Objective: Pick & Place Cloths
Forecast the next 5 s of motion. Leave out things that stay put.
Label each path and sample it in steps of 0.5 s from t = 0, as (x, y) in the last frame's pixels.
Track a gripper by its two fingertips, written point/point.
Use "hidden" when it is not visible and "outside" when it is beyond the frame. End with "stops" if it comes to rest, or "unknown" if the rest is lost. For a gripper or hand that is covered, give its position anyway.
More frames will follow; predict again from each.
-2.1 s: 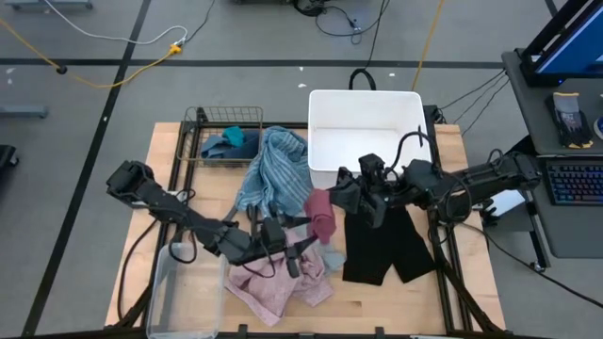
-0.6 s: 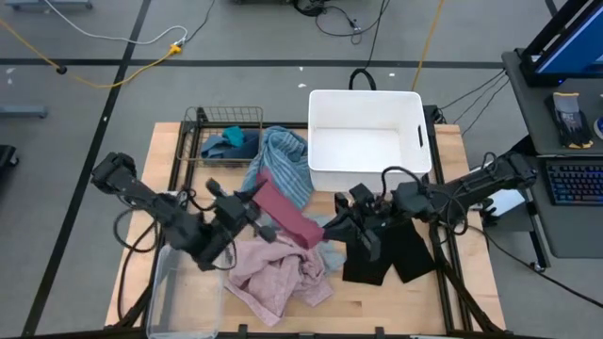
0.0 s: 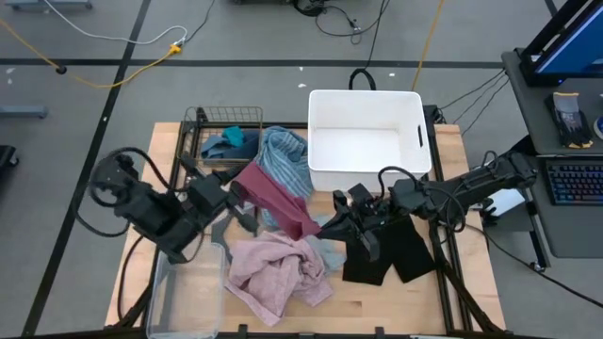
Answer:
maroon cloth: (276, 201) (254, 212) (233, 224) (216, 247) (207, 288) (222, 291) (241, 283) (213, 252) (198, 275) (183, 289) (185, 288)
robot's left gripper: (248, 154)/(248, 154) (247, 137)/(247, 137) (211, 187)/(211, 187) (207, 216)/(207, 217) (198, 271)/(198, 271) (213, 267)/(213, 267) (244, 256)/(244, 256) (223, 237)/(223, 237) (188, 263)/(188, 263) (164, 287)/(164, 287) (177, 280)/(177, 280)
robot's right gripper: (319, 243)/(319, 242) (321, 256)/(317, 251) (324, 265)/(318, 255) (324, 264)/(318, 254) (324, 263)/(318, 253) (324, 263)/(318, 253) (322, 258)/(316, 249) (321, 256)/(315, 247) (318, 248)/(312, 239) stops

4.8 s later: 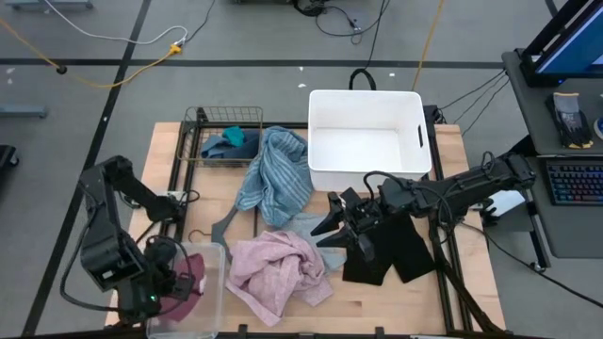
maroon cloth: (182, 287) (191, 290) (197, 291) stops
light blue-grey cloth: (312, 240) (312, 240) (312, 240) (312, 240) (312, 240) (312, 240) (312, 240) (312, 240) (320, 242) (329, 245) (339, 239)
pink shirt: (278, 274) (278, 274) (278, 274) (278, 274) (278, 274) (278, 274) (278, 274) (278, 274) (285, 270) (293, 266) (300, 264)
robot's left gripper: (171, 285)/(171, 285) (177, 275)/(180, 276) (175, 275)/(188, 279) (215, 246)/(219, 251) (219, 220)/(219, 221) stops
robot's right gripper: (316, 243)/(311, 235) (316, 244)/(311, 235) (322, 254)/(315, 245) (330, 264)/(327, 256) (336, 258)/(333, 251) (333, 256)/(326, 242) (327, 242)/(323, 226) (331, 243)/(329, 228) (335, 238)/(335, 237) (358, 232)/(358, 232) (358, 225)/(358, 225)

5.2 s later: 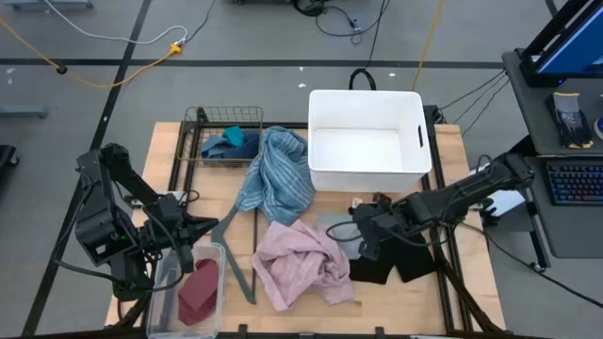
light blue-grey cloth: (343, 236) (374, 243) (376, 252) (379, 268) (357, 282) (323, 288) (327, 275) (331, 261) (334, 260) (337, 259) (333, 262)
pink shirt: (302, 263) (317, 262) stops
robot's left gripper: (219, 220)/(219, 220) (219, 220)/(219, 220) (219, 219)/(219, 221) (219, 219)/(219, 221) (220, 223)/(221, 224) (247, 227)/(248, 229) (284, 231)/(285, 237) (312, 227)/(314, 246) (332, 235)/(327, 256) (349, 246)/(342, 266) (341, 263)/(337, 270)
robot's right gripper: (359, 227)/(359, 227) (419, 243)/(419, 243) (401, 281)/(401, 281) (377, 291)/(377, 291) (349, 288)/(349, 288) (339, 281)/(339, 281) (346, 249)/(346, 249) (347, 234)/(347, 234) (343, 232)/(343, 232) (324, 227)/(324, 227) (322, 226)/(322, 226)

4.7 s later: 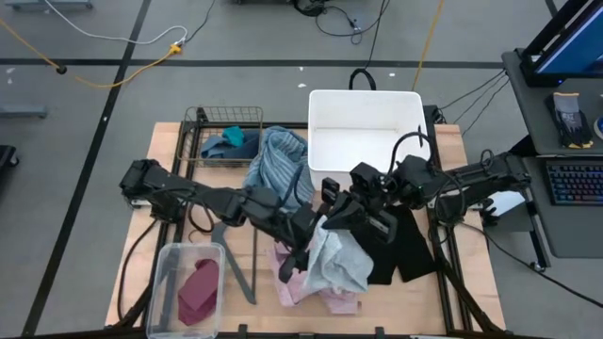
light blue-grey cloth: (337, 258) (330, 265) (321, 261) (285, 250) (245, 252) (214, 265) (183, 279) (185, 282) stops
robot's left gripper: (348, 251)/(339, 270) (337, 270)/(336, 271) (333, 264)/(333, 264) (296, 246)/(296, 246) (244, 263)/(244, 263) (183, 278)/(183, 278) (178, 289)/(178, 289) (183, 294)/(183, 294) (187, 297)/(187, 297) (183, 291)/(184, 291) (184, 293)/(189, 294)
robot's right gripper: (323, 226)/(323, 226) (323, 227)/(323, 227) (335, 252)/(329, 248) (341, 265)/(327, 254) (344, 266)/(330, 255) (343, 266)/(329, 255) (343, 266)/(329, 255) (342, 266)/(328, 255) (344, 268)/(330, 257) (346, 272)/(332, 261) (348, 275)/(333, 264)

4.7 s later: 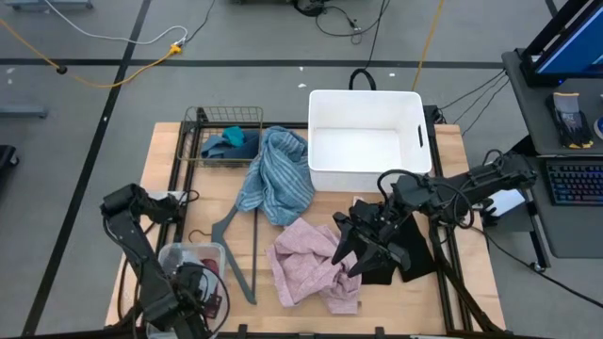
black shorts: (388, 244) (388, 244) (388, 244) (388, 244) (388, 244) (388, 244) (388, 244) (387, 244) (386, 246) (389, 248) (368, 251)
robot's left gripper: (185, 293)/(186, 293) (180, 292)/(191, 297) (208, 263)/(216, 270) (224, 245)/(226, 249) (227, 247)/(228, 249) (227, 247)/(228, 249) (227, 248)/(228, 250) (227, 248)/(228, 250) (228, 249)/(229, 250) (228, 249)/(229, 250) (232, 244)/(232, 246)
robot's right gripper: (348, 275)/(333, 264) (348, 275)/(333, 264) (358, 285)/(343, 275) (388, 275)/(389, 268) (381, 243)/(385, 235) (381, 245)/(391, 231) (379, 240)/(392, 231) (379, 237)/(394, 234) (381, 239)/(390, 238) (384, 240)/(384, 240) (367, 246)/(367, 246)

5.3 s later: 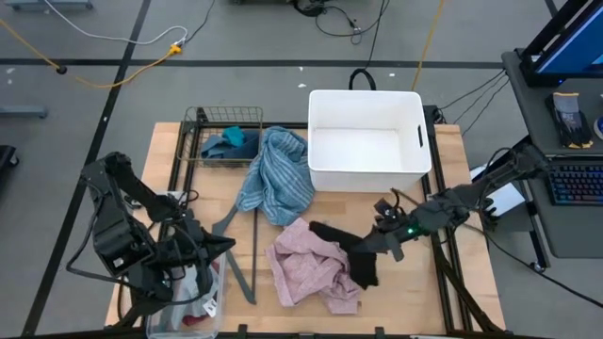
black shorts: (351, 252) (326, 255) (311, 263) (306, 266) (309, 264) (311, 271) (310, 279) (275, 281) (231, 282) (187, 282) (185, 289)
robot's left gripper: (236, 240)/(237, 241) (261, 239)/(262, 241) (292, 243)/(293, 252) (297, 252)/(295, 273) (310, 243)/(310, 264) (318, 251)/(317, 271) (322, 264)/(322, 268) (299, 275)/(299, 275) (262, 268)/(263, 268) (205, 265)/(206, 266) (195, 275)/(195, 275)
robot's right gripper: (354, 248)/(354, 248) (329, 254)/(329, 254) (313, 263)/(313, 263) (304, 261)/(304, 261) (305, 261)/(305, 261) (305, 261)/(305, 261) (305, 261)/(305, 261) (319, 280)/(316, 279) (323, 286)/(318, 283) stops

